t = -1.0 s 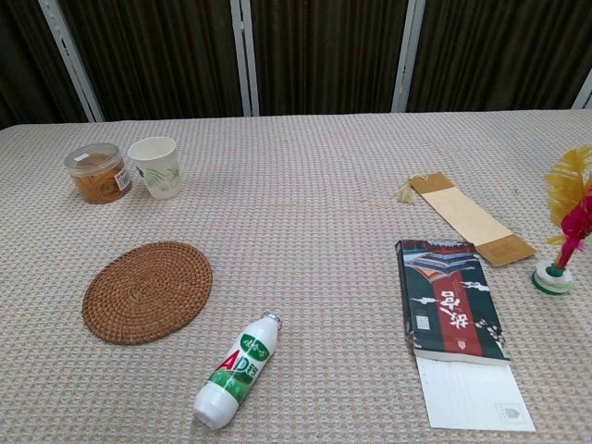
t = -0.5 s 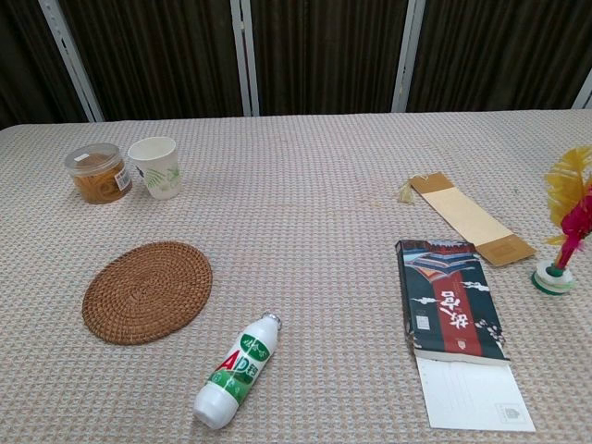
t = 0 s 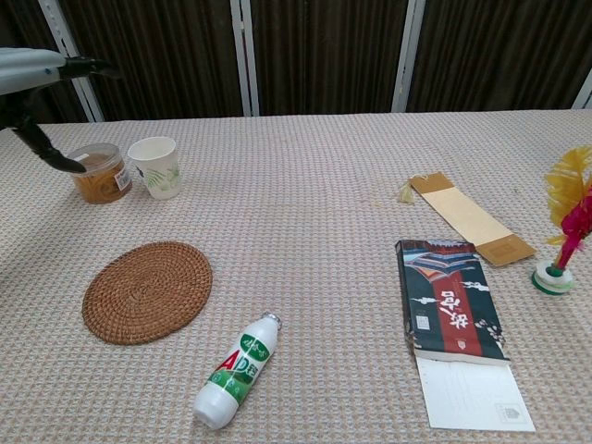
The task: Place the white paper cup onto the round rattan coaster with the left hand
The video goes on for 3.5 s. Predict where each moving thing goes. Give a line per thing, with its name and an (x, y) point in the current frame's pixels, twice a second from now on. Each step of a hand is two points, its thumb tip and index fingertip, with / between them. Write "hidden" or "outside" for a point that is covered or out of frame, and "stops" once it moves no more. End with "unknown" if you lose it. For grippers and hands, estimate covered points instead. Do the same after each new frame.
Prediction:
white paper cup: (157, 167) (157, 167) (158, 166) (170, 158) (165, 184) (132, 241) (131, 253) (127, 260)
left robot hand: (83, 170)/(121, 76) (140, 181)/(164, 108) (161, 186)/(176, 127) (176, 176)/(184, 124) (165, 207)/(186, 154) (122, 265)/(166, 209) (114, 270)/(170, 191) (50, 216)/(92, 104)

